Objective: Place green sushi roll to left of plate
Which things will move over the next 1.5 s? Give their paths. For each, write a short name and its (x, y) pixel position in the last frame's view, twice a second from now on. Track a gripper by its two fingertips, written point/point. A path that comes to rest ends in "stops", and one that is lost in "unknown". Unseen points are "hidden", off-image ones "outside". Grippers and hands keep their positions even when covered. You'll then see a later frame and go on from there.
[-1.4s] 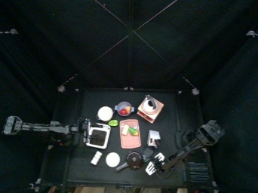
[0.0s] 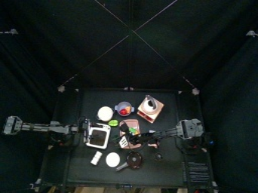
green sushi roll: (117, 139) (117, 134) (116, 131) (115, 132)
robot's right gripper: (117, 143)/(121, 139) (114, 140)/(119, 137) (114, 137)/(119, 133) (113, 137)/(118, 133)

